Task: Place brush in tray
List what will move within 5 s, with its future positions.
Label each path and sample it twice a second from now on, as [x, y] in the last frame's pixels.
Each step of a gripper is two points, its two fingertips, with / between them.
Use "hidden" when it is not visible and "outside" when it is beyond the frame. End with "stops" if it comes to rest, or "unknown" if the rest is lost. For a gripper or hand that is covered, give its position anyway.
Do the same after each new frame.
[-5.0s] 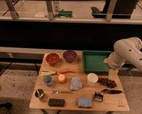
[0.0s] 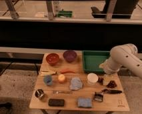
black-handled brush: [106, 94] [106, 94] [106, 94] [106, 94] [107, 95] [107, 96] [107, 97] [107, 98] [108, 99] [108, 99] [108, 100]
robot's right gripper: [105, 83]/[100, 67] [101, 83]/[96, 67] [100, 84]/[96, 68] [106, 89]/[102, 72] [110, 97]/[106, 79] [113, 99]/[110, 81] [113, 101]/[110, 84] [112, 102]/[109, 85] [112, 102]/[110, 86] [113, 103]/[111, 87] [114, 103]/[113, 89]

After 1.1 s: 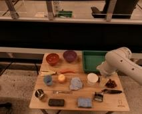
black-handled brush: [106, 94] [106, 95] [107, 95] [107, 96] [107, 97] [107, 98] [108, 99] [108, 100] [108, 100] [108, 98] [108, 97]
robot's right gripper: [101, 84]/[97, 68] [107, 91]/[102, 74] [110, 98]/[107, 80] [113, 99]/[111, 82] [112, 101]/[110, 84] [112, 102]/[110, 85] [112, 103]/[110, 87] [113, 102]/[111, 88] [115, 103]/[113, 90] [116, 101]/[115, 95] [116, 99]/[116, 97]

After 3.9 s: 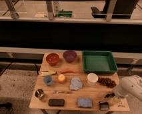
black-handled brush: [108, 100] [108, 99] [108, 97] [108, 95] [108, 93] [108, 92] [108, 90] [108, 88] [108, 87] [107, 85] [108, 83]
robot's right gripper: [114, 103]/[113, 89] [115, 101]/[114, 93] [116, 100]/[116, 97] [118, 97]/[118, 95] [119, 94]/[119, 92] [120, 90]/[120, 88] [120, 86]/[120, 85] [119, 83]/[118, 81] [117, 80]/[117, 78] [116, 77]/[115, 76] [117, 76]/[116, 74]

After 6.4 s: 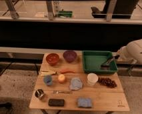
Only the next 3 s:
black-handled brush: [109, 63] [105, 61] [102, 59] [100, 58] [98, 58] [96, 59] [95, 59]
robot's right gripper: [118, 56]/[118, 54] [114, 56]/[113, 54] [109, 54]/[109, 52] [109, 54]/[109, 53] [107, 56]/[107, 54] [104, 56]/[104, 54] [103, 56]/[103, 54]

